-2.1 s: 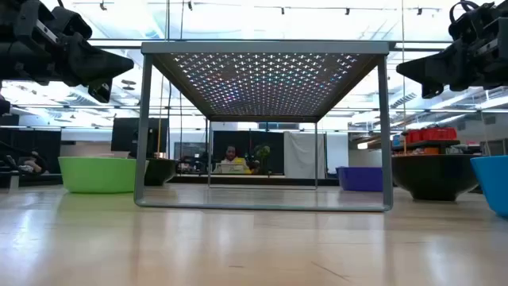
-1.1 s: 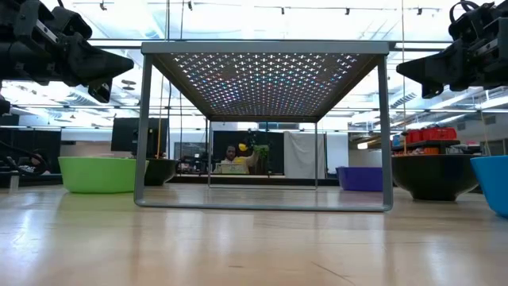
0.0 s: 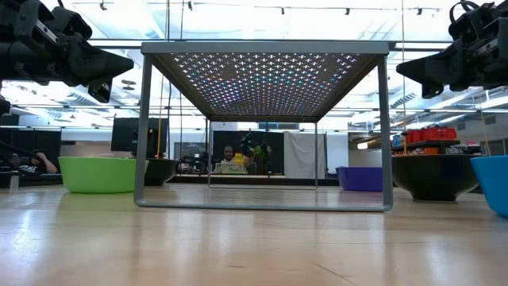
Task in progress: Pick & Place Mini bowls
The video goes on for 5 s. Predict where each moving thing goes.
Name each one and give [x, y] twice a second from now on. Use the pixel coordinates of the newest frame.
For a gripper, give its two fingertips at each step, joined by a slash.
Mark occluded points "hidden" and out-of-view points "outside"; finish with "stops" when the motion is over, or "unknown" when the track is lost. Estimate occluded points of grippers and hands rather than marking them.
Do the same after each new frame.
robot's right gripper: [398, 68]/[397, 70] [398, 68]/[397, 70] [398, 68]/[397, 70] [398, 68]/[397, 70] [399, 46]/[398, 48] [411, 5]/[409, 8] outside outside outside outside outside

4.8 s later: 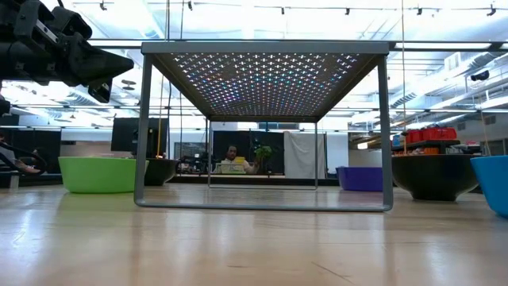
robot's right gripper: outside outside outside outside outside outside outside outside outside [361, 3]/[363, 3] [365, 28]/[367, 28]

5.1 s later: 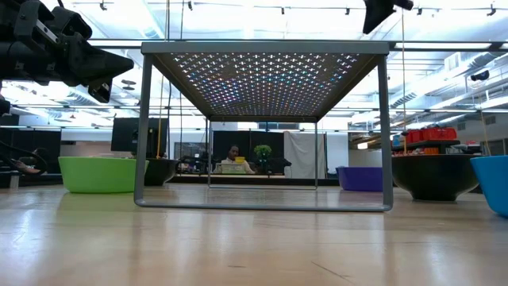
robot's right gripper: [365, 32]/[366, 32] [363, 47]/[364, 48] [373, 81]/[374, 81] [383, 121]/[386, 122] [378, 136]/[388, 138] [380, 157]/[396, 160] [378, 167]/[395, 170] [379, 167]/[390, 169] [384, 168]/[388, 169] [387, 169]/[387, 169] [385, 166]/[385, 166]

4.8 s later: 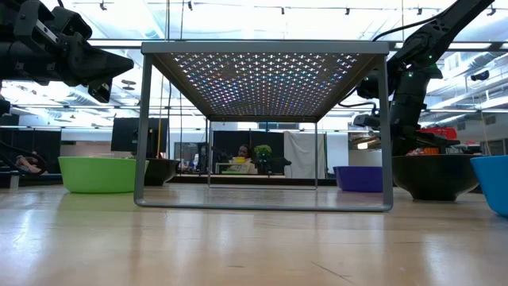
purple mini bowl: [362, 179] [358, 159] [357, 109] [343, 47] [330, 9] [304, 4] [285, 19] [278, 24] hidden hidden hidden
robot's right gripper: [386, 169]/[386, 169] [382, 150]/[382, 150] [381, 109]/[381, 109] [364, 63]/[364, 63] [346, 14]/[346, 14] [316, 6]/[316, 6] [304, 42]/[304, 42] [298, 45]/[298, 45] [299, 51]/[299, 51] outside outside

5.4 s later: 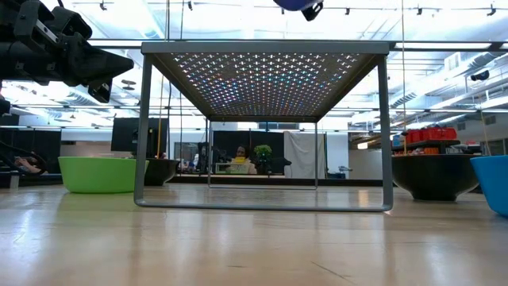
purple mini bowl: [296, 1] [297, 10] [295, 22] [284, 41] [275, 62] [270, 79] [269, 86] stops
robot's right gripper: outside [298, 19]/[298, 19] [300, 33]/[300, 33] [299, 55]/[299, 55] [300, 66]/[300, 66] [294, 84]/[294, 84] [295, 87]/[295, 87] [291, 87]/[293, 89] [288, 84]/[295, 89] [302, 45]/[307, 53] outside

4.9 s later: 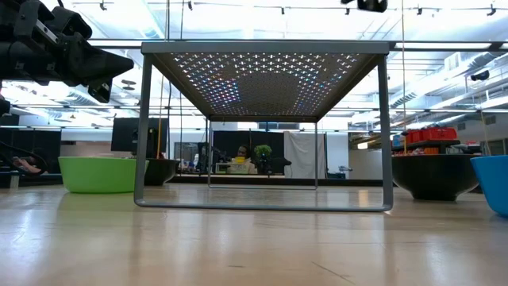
robot's right gripper: outside/[343, 4] outside outside outside outside outside outside outside outside outside outside

